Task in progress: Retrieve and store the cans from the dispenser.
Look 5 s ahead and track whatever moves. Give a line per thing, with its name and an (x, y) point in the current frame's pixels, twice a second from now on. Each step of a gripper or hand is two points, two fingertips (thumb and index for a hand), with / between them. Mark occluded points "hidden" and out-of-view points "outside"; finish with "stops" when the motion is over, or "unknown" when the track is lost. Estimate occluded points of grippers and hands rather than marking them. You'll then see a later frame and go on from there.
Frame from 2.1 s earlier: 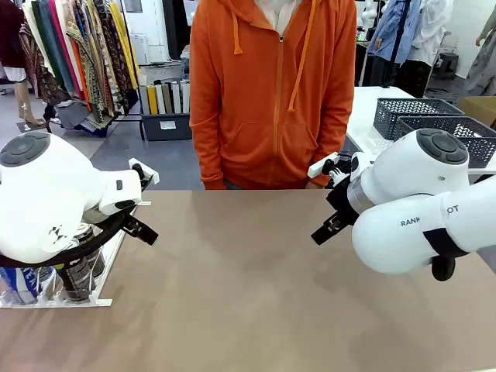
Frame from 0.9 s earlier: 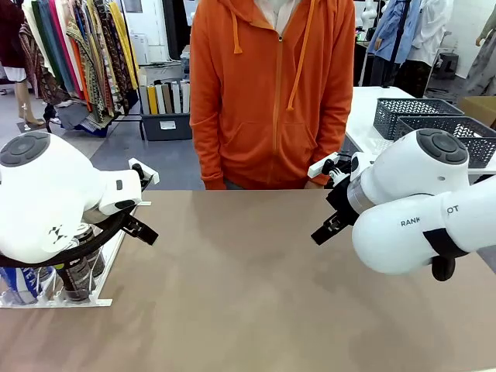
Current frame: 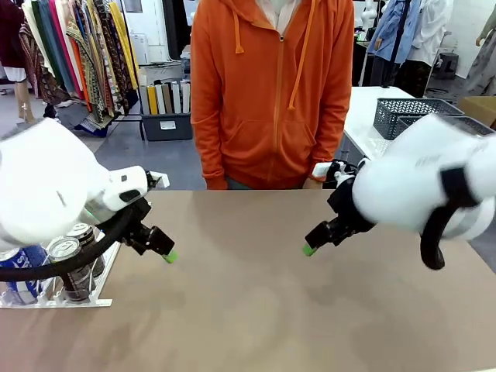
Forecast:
dark gray plastic basket: (447, 142) (447, 142) (447, 142) (443, 146) (434, 155) (417, 180) (389, 226) (389, 245) stops
hand on the left: outside outside outside (402, 142)/(406, 153) (391, 141)/(399, 154) (370, 152)/(377, 167) (334, 178)/(332, 200) (332, 188)/(328, 212) (255, 185)/(250, 191) (209, 197)/(205, 205) outside
hand on the right: (303, 191)/(308, 199) (315, 188)/(320, 195) (361, 142)/(364, 151) (389, 117)/(393, 124) (392, 122)/(401, 122) (391, 140)/(405, 137) (388, 180)/(403, 178) (396, 194)/(408, 190) (316, 187)/(323, 192) (308, 192)/(314, 198) (307, 193)/(313, 199)
robot's left gripper: (171, 258)/(145, 249) (102, 184)/(97, 210) outside outside outside (12, 171)/outside (63, 220)/(18, 227) (66, 221)/(22, 229) (74, 250)/(31, 254) (83, 260)/(42, 263) (87, 260)/(47, 262)
robot's right gripper: (336, 244)/(309, 252) (387, 199)/(378, 168) outside outside outside stops

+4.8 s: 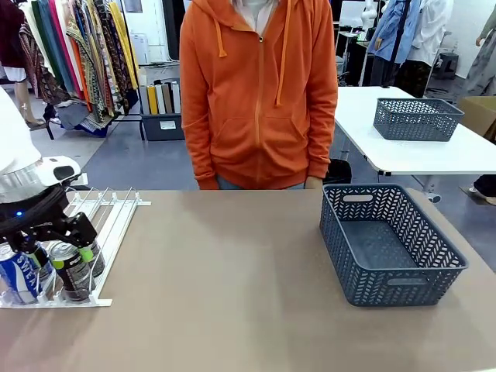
black Pepsi can: (71, 270) (71, 270) (70, 269) (63, 261) (35, 230) (24, 220) (76, 234) (200, 264) (246, 272) (243, 267) (244, 267)
black Pepsi can: (84, 248) (84, 248) (84, 248) (83, 251) (75, 264) (72, 270) stops
hand on the right: (305, 193)/(311, 199) (310, 194)/(315, 200) (314, 193)/(320, 199) (322, 194)/(327, 201) outside outside outside (325, 194)/(329, 201) stops
robot's left gripper: (87, 260)/(46, 263) (87, 260)/(50, 262) (83, 261)/(57, 262) (77, 252)/(48, 253) (37, 211)/outside (23, 205)/outside (41, 212)/(3, 214) (229, 252)/(201, 246) (262, 267)/(237, 257) (257, 266)/(233, 257) (265, 262)/(230, 250)

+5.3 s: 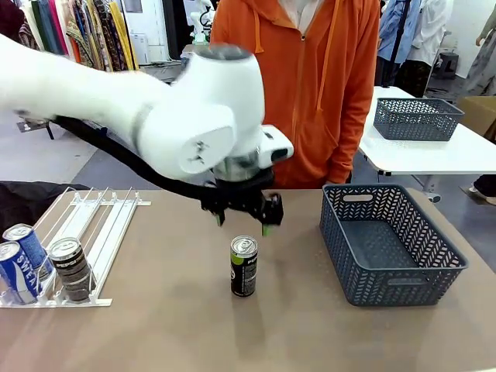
black Pepsi can: (244, 267) (244, 267) (246, 266) (260, 260) (321, 237) (381, 214) stops
hand on the left: outside (265, 188)/(255, 204) (266, 218)/(253, 233) (277, 252)/(265, 267) (330, 223)/(333, 238) (382, 194)/(401, 208) (315, 188)/(324, 199) (234, 182)/(229, 188) outside outside outside
hand on the right: (325, 194)/(329, 201) (324, 193)/(329, 200) (323, 191)/(328, 198) (322, 188)/(328, 195) outside outside outside (306, 193)/(312, 200) stops
robot's left gripper: (263, 229)/(222, 219) (145, 153)/(103, 166) outside outside outside outside (39, 210)/outside (62, 227)/(17, 237) (76, 227)/(35, 239) (87, 246)/(46, 258) (90, 254)/(49, 264)

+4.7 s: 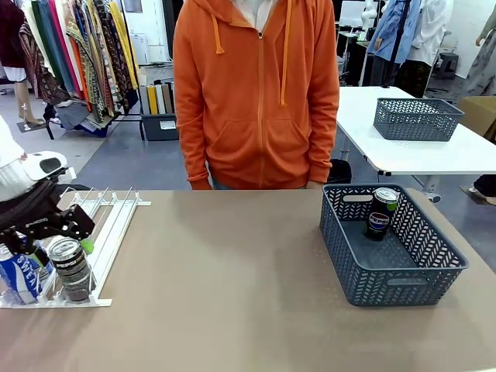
black Pepsi can: (72, 270) (72, 270) (72, 269) (71, 268) (67, 257) (48, 232) (68, 218) (145, 222) (211, 244) (235, 255) (235, 254)
hand on the right: (306, 194)/(312, 201) (308, 194)/(313, 201) outside outside outside outside (319, 195)/(324, 202) stops
robot's left gripper: (89, 251)/(48, 262) (91, 256)/(50, 264) (89, 259)/(55, 264) (86, 259)/(58, 263) (81, 247)/(52, 249) (54, 199)/(18, 203) (56, 207)/(22, 210) (114, 208)/(84, 205) (244, 247)/(221, 238) (248, 250)/(225, 243) (250, 252)/(224, 244)

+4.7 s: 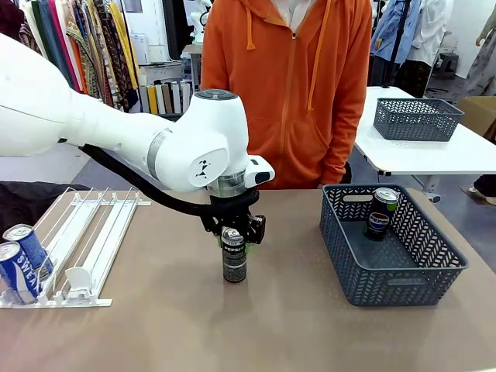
black Pepsi can: (235, 254) (235, 254) (235, 254) (235, 254) (312, 204) (352, 204) (355, 215) stops
hand on the left: outside outside (251, 181)/(248, 186) (254, 230)/(224, 249) (314, 179)/(320, 203) (350, 179)/(368, 193) (316, 181)/(318, 188) outside outside outside (248, 184)/(245, 191)
hand on the right: (319, 195)/(324, 202) (319, 195)/(324, 202) (319, 195)/(324, 202) (319, 192)/(324, 199) outside outside (315, 193)/(320, 200) (307, 193)/(312, 200) (303, 193)/(309, 199) (306, 191)/(312, 197) (340, 177)/(346, 186)
robot's left gripper: (248, 251)/(225, 245) (254, 247)/(222, 237) (233, 196)/(193, 191) (58, 176)/(42, 200) outside outside outside outside outside outside outside

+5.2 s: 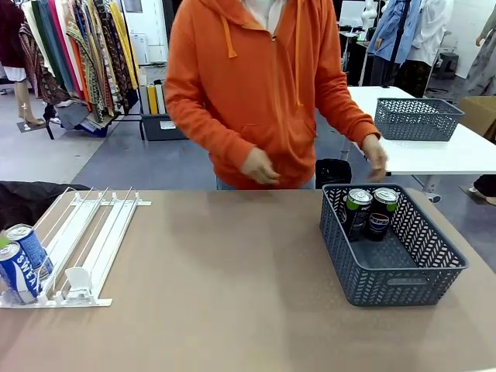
black Pepsi can: (381, 214) (381, 214) (387, 190) (418, 147) (428, 136) (431, 133) stops
black Pepsi can: (355, 215) (355, 215) (367, 191) (415, 154) (430, 143) (436, 140) stops
blue Pocari Sweat can: (17, 273) (17, 273) (17, 273) (17, 273) (17, 273) (16, 274) (15, 274) (8, 269) hidden hidden hidden
blue Pocari Sweat can: (29, 253) (29, 253) (29, 253) (29, 253) (29, 253) (29, 253) (29, 253) (28, 257) (21, 268) (17, 273) (17, 273)
dark gray plastic basket: (389, 245) (389, 245) (401, 212) (437, 159) (447, 145) (450, 142) stops
hand on the left: (279, 176)/(277, 183) (332, 195)/(329, 217) (348, 174)/(353, 192) (410, 144)/(426, 156) (432, 138)/(448, 147) (429, 140)/(439, 149) outside outside outside outside outside
hand on the right: (370, 167)/(376, 180) (394, 191)/(410, 192) (390, 164)/(408, 167) (397, 129)/(410, 127) (402, 121)/(410, 118) (402, 120)/(405, 123) (355, 162)/(356, 171) (315, 192)/(320, 198) (310, 194)/(315, 200) (312, 192)/(317, 198) (326, 167)/(332, 172)
robot's left gripper: outside (27, 246)/outside (33, 252)/outside (30, 259)/outside (28, 267)/outside (28, 262)/outside (26, 262)/outside (22, 259)/outside outside outside outside

